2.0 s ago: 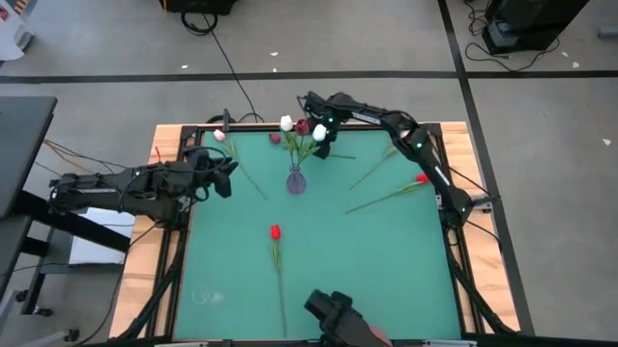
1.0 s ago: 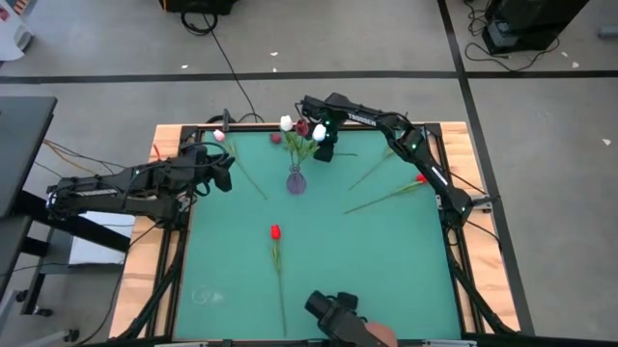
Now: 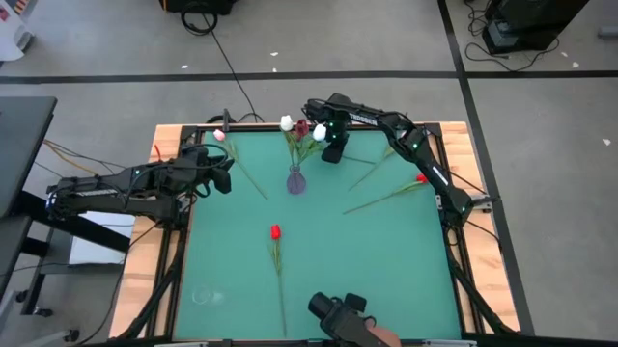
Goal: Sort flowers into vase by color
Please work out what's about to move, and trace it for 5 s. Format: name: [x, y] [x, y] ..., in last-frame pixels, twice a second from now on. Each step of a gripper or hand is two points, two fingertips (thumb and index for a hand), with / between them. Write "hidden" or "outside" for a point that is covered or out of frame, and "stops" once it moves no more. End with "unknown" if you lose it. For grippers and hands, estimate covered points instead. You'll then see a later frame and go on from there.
dark red tulip: [331, 150] [329, 136] [327, 106] [325, 67] [318, 64] [293, 101] [297, 128] [297, 138] [299, 148] [301, 155] [303, 159]
black camera: [342, 319] [358, 314] [375, 319] [392, 331] hidden hidden hidden hidden hidden hidden hidden
human hand: [366, 334]/[369, 321] [365, 340]/[374, 335] outside outside outside outside outside outside outside outside outside
robot's right gripper: [337, 158]/[339, 153] [338, 153]/[338, 153] [338, 120]/[338, 120] [332, 92]/[332, 92] [322, 97]/[322, 97] [288, 129]/[288, 129] [297, 145]/[297, 145] [290, 152]/[290, 152] [289, 167]/[294, 162] [307, 175]/[316, 169] [342, 187]/[350, 181]

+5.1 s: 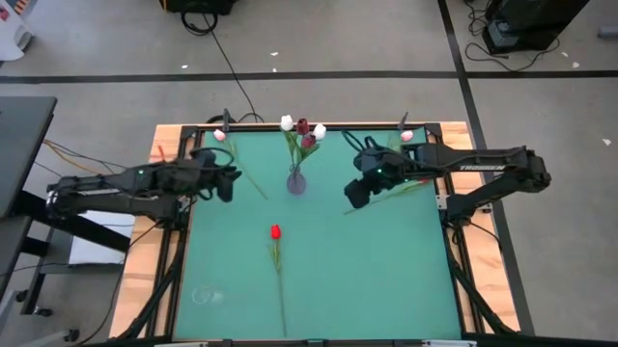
pink tulip: [238, 162] [238, 162] [238, 162] [238, 162] [238, 162] [237, 162] [237, 165] [243, 164] [256, 198] [242, 231] [238, 241]
robot's left gripper: [237, 168]/[242, 172] [247, 182]/[253, 184] [242, 190]/[249, 188] [236, 172]/[242, 169] [240, 163]/[245, 158] [237, 164]/[242, 161] [239, 163]/[239, 163] [244, 169]/[245, 169] [253, 204]/[253, 204] [240, 241]/[240, 241] [235, 252]/[235, 252]
robot's right gripper: [345, 194]/[352, 188] [377, 221]/[383, 213] [368, 236]/[374, 230] [370, 232]/[375, 226] [371, 231]/[376, 225] [368, 222]/[374, 217] [358, 203]/[362, 199] [344, 197]/[345, 191] [314, 214]/[314, 208] [256, 237]/[258, 226] [236, 250]/[237, 239]

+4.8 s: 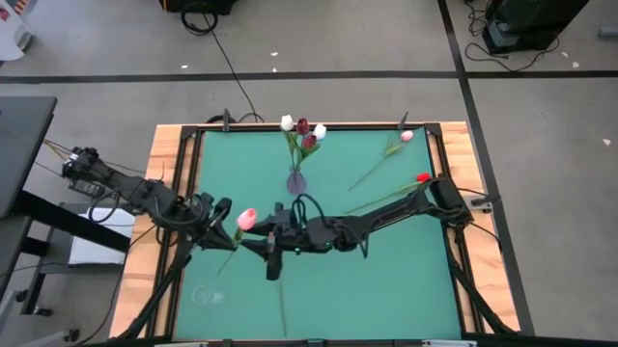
pink tulip: [238, 240] [238, 243] [232, 241] [235, 235] [235, 237] [222, 245] [209, 253] [206, 254] [205, 259] [210, 268] [213, 277]
robot's left gripper: [237, 248]/[237, 248] [234, 251]/[234, 251] [230, 249]/[230, 249] [234, 244]/[233, 245] [236, 241]/[236, 242] [228, 232]/[222, 243] [213, 230]/[207, 240] stops
robot's right gripper: [237, 243]/[239, 231] [236, 254]/[237, 244] [236, 250]/[237, 237] [235, 242]/[235, 231] [234, 238]/[234, 234] [228, 230]/[228, 230] [208, 255]/[208, 255] [203, 253]/[203, 252] [204, 261]/[204, 261] [209, 271]/[208, 266] [209, 276]/[205, 262]

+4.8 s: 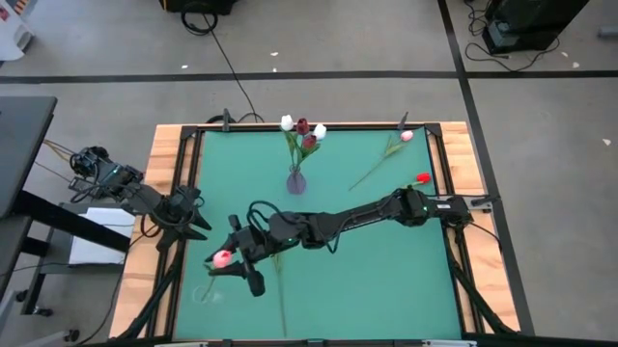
pink tulip: [214, 274] [211, 281] [207, 289] [203, 297] [213, 291] stops
robot's left gripper: [211, 230]/[207, 239] [211, 230]/[207, 239] [211, 230]/[207, 239] [211, 230]/[207, 239] [214, 222]/[212, 231] [218, 205]/[219, 213] [221, 202]/[223, 210] [227, 209]/[229, 218] [228, 205]/[231, 212] [227, 188]/[232, 194] [226, 181]/[232, 187]
robot's right gripper: [209, 275]/[205, 262] [208, 271]/[203, 257] [214, 284]/[207, 270] [206, 259]/[200, 238] [219, 234]/[221, 219] [278, 172]/[288, 161] [349, 162]/[362, 161] [373, 174]/[385, 178] [381, 156]/[391, 161] [385, 149]/[392, 153] [381, 154]/[387, 158]

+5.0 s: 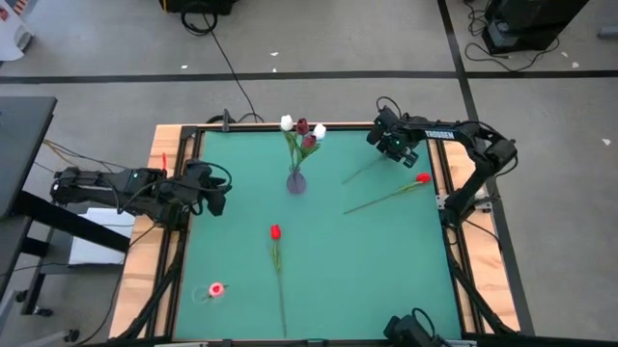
pink tulip: [380, 157] [380, 150] [374, 141] [359, 140] [316, 177] [250, 214] [216, 236] [206, 255] [206, 264] [206, 273] [207, 279]
robot's left gripper: [226, 181]/[232, 187] [227, 185]/[233, 191] [228, 191]/[233, 197] [230, 197]/[234, 204] [235, 197]/[238, 204] [222, 209]/[226, 215] [213, 209]/[218, 215] [212, 210]/[217, 215] [213, 210]/[218, 216] [213, 209]/[218, 215] [219, 206]/[224, 213]
robot's right gripper: [381, 154]/[387, 158] [383, 152]/[383, 152] [372, 139]/[372, 139] [364, 129]/[364, 129] [315, 180]/[315, 179] [242, 218]/[242, 218] [208, 244]/[208, 244] [202, 261]/[202, 261] [201, 269]/[199, 264] [203, 270]/[196, 253] [209, 227]/[215, 208]

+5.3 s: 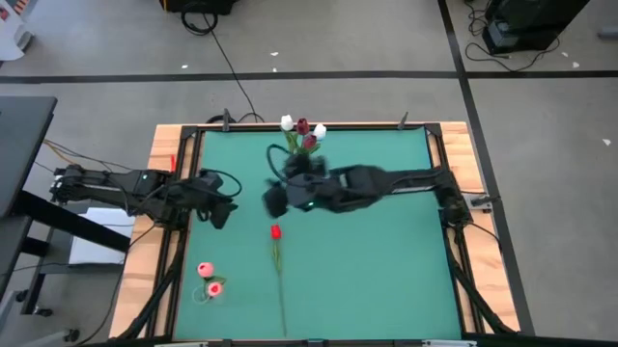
bright red tulip: [392, 194] [392, 194] [392, 194] [392, 194] [392, 194] [392, 194] [391, 194] [385, 194] [363, 194] [334, 200] [294, 209]
robot's left gripper: [233, 200]/[237, 207] [249, 205]/[255, 210] [251, 205]/[257, 210] [251, 201]/[257, 206] [250, 198]/[257, 202] [250, 198]/[257, 202] [251, 198]/[257, 202] [251, 199]/[257, 202] [252, 208]/[257, 213] [250, 211]/[253, 217] [236, 217]/[236, 223]
robot's right gripper: [265, 183]/[279, 173] [327, 179]/[343, 174] [342, 198]/[358, 195] [368, 206]/[383, 207] [390, 199]/[402, 207] [392, 190]/[400, 200] [400, 186]/[403, 190] [392, 184]/[392, 184] [370, 181]/[370, 182] [338, 183]/[338, 183] [292, 199]/[292, 199]

